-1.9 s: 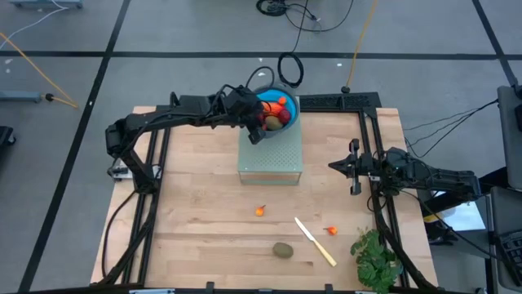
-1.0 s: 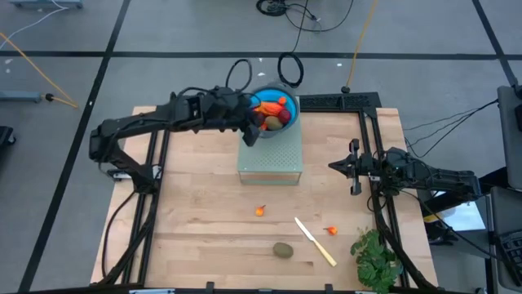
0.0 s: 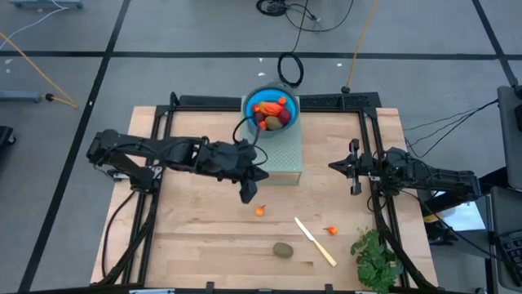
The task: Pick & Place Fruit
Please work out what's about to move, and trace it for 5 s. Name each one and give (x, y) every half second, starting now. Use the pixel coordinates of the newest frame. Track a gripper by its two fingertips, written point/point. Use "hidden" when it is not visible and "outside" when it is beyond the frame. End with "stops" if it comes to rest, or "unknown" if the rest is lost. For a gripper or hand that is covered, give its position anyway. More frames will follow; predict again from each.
robot's left gripper: (269, 174)/(269, 174) (276, 188)/(276, 188) (278, 200)/(278, 200) (269, 203)/(269, 203) (265, 211)/(265, 211) (264, 210)/(265, 210) (264, 208)/(264, 208) (259, 209)/(268, 211) (256, 208)/(270, 211) (254, 208)/(268, 211) (252, 206)/(265, 210)

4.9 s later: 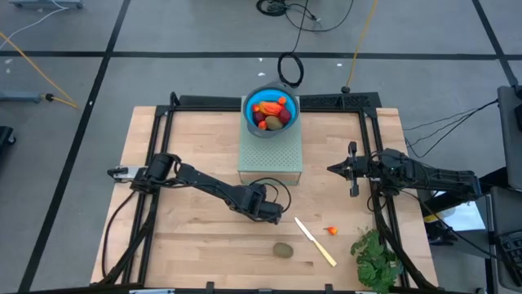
small orange pepper: hidden hidden hidden hidden hidden hidden hidden hidden (278, 191) (281, 184) (279, 174)
robot's left gripper: (252, 207)/(266, 211) (253, 205)/(264, 209) (253, 206)/(263, 210) (255, 211)/(264, 214) (257, 211)/(262, 213) (259, 207)/(264, 210) (257, 202)/(262, 204) (261, 198)/(265, 201) (282, 188)/(285, 195) (284, 180)/(286, 188) (280, 167)/(282, 175)

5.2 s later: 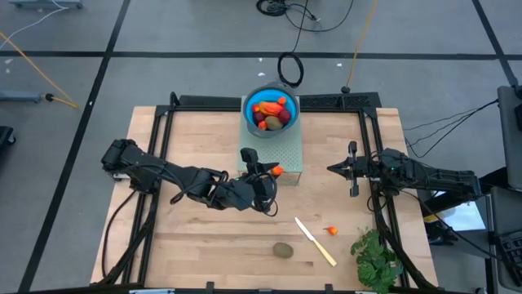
small orange pepper: (277, 170) (282, 174) (294, 185) (301, 201) (294, 222) (301, 208) (297, 177) (289, 145) (281, 110) (271, 105) (269, 112)
robot's left gripper: (279, 164)/(281, 171) (283, 166)/(285, 173) (301, 177)/(302, 186) (311, 197)/(310, 207) (303, 220)/(300, 230) (305, 217)/(302, 227) (299, 168)/(302, 176) (289, 142)/(293, 148) (279, 108)/(283, 114) (272, 102)/(275, 108) (268, 112)/(271, 117)

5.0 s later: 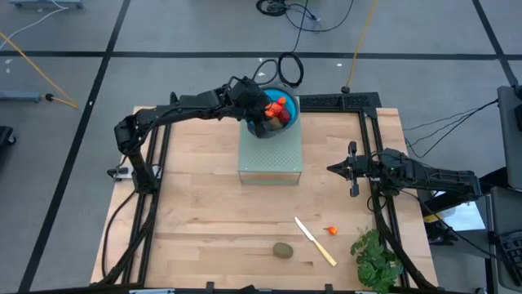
robot's left gripper: (268, 112)/(271, 117) (267, 113)/(271, 118) (267, 114)/(271, 118) (267, 114)/(271, 117) (269, 111)/(276, 115) (267, 105)/(272, 109) (267, 117)/(269, 120) (272, 141)/(272, 142) (280, 166)/(280, 166) (291, 178)/(292, 179) (288, 177)/(288, 177)
robot's right gripper: (327, 168)/(327, 168) (327, 168)/(327, 168) (327, 168)/(327, 168) (327, 168)/(327, 168) (327, 168)/(327, 168) (327, 168)/(327, 168) (327, 169)/(327, 169) (327, 169)/(327, 169) (328, 180)/(328, 180) (333, 193)/(333, 193) (333, 193)/(333, 193)

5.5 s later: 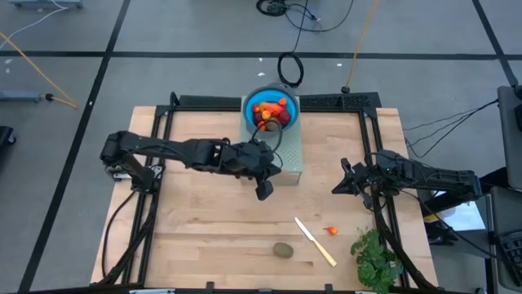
robot's left gripper: (281, 170)/(281, 170) (264, 163)/(264, 164) (251, 157)/(251, 158) (236, 155)/(236, 156) (220, 161)/(220, 162) (210, 166)/(210, 167) (205, 167)/(205, 167) stops
robot's right gripper: (332, 192)/(332, 192) (332, 191)/(332, 191) (331, 191)/(331, 191) (330, 189)/(330, 189) (330, 187)/(330, 187) (328, 182)/(328, 182) (326, 180)/(326, 180) (328, 198)/(328, 198) (333, 223)/(333, 223) (332, 236)/(332, 236) (332, 236)/(331, 234)

